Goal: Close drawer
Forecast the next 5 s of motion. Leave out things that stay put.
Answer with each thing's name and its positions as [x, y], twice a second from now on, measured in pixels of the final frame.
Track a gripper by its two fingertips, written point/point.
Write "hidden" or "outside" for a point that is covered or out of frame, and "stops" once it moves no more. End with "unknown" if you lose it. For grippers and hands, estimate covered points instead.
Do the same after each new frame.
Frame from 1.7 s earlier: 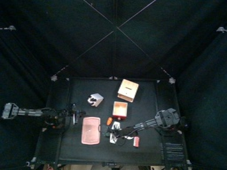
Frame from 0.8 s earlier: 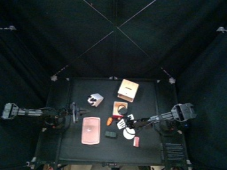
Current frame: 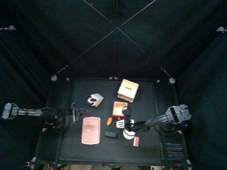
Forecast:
wooden drawer with red front: [120, 110] [120, 110] [120, 110] [120, 109] [120, 108] [120, 107] [122, 106] [123, 106] [123, 105] [124, 104] [126, 102]
right gripper: [119, 119]/[125, 119] [119, 118]/[124, 118] [120, 117]/[123, 117] [120, 116]/[123, 116] [120, 115]/[123, 115] [121, 114]/[123, 114] [121, 114]/[124, 114] [121, 114]/[123, 114] [121, 113]/[123, 114] [121, 112]/[124, 112] [124, 110]/[126, 110]

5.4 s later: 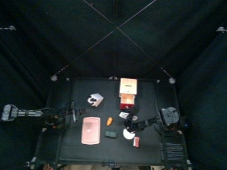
wooden drawer with red front: [127, 101] [128, 100] [128, 102] [128, 104] [129, 103] [129, 101] [129, 100] [129, 98] [129, 94] [128, 91] [128, 89]
right gripper: [126, 108]/[128, 109] [127, 106]/[129, 107] [126, 110]/[129, 110] [126, 112]/[129, 113] [128, 110]/[131, 111] [128, 108]/[131, 108] [129, 107]/[131, 107] [129, 105]/[131, 105] [128, 100]/[131, 100] [127, 97]/[130, 97] [126, 95]/[130, 95]

